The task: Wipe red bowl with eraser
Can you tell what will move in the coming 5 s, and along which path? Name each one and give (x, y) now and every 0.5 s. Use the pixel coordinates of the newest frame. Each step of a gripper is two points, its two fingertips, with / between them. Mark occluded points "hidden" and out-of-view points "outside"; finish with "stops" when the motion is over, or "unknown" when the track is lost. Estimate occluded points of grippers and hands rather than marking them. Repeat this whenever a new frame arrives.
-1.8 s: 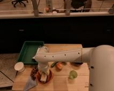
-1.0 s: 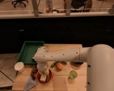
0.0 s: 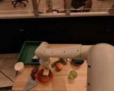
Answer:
white and black eraser: (46, 72) (42, 71) (44, 76) (45, 81) (49, 79) (48, 74) (42, 74) (41, 77) (44, 77) (46, 78) (44, 79)
robot's right gripper: (46, 70)/(45, 70) (42, 69)/(41, 69) (38, 73)/(37, 73) (44, 79)/(43, 79) (48, 77)/(48, 77) (47, 72)/(47, 72) (41, 71)/(40, 72) (38, 77)/(37, 78) (43, 79)/(42, 79) (46, 75)/(45, 75) (42, 73)/(42, 74)

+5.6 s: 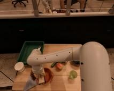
white and black eraser: (42, 79) (47, 82) (49, 76) (45, 74) stops
robot's right gripper: (40, 78)/(39, 78) (45, 80)/(44, 80) (48, 74)/(47, 75) (44, 72)/(43, 73) stops

